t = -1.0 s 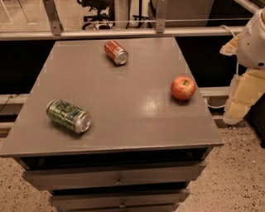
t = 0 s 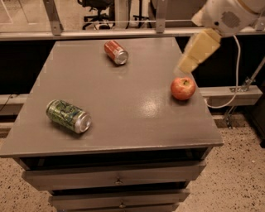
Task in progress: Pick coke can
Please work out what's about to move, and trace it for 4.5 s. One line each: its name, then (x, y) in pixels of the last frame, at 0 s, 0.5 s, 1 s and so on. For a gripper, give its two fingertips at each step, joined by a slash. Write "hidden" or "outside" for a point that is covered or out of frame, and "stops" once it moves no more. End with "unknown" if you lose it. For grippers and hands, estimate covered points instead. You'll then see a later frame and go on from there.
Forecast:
red coke can: (116, 53) (116, 53) (116, 53) (116, 53) (116, 53) (116, 53) (116, 53) (115, 53) (111, 53) (114, 48)
robot gripper: (177, 73)/(193, 20) (135, 50)/(158, 7) (107, 43)/(130, 6) (98, 45)/(120, 12) (104, 53)/(128, 23) (107, 57)/(133, 31) (105, 59)/(131, 36) (102, 60)/(125, 40) (106, 60)/(118, 47) (109, 54)/(119, 42)

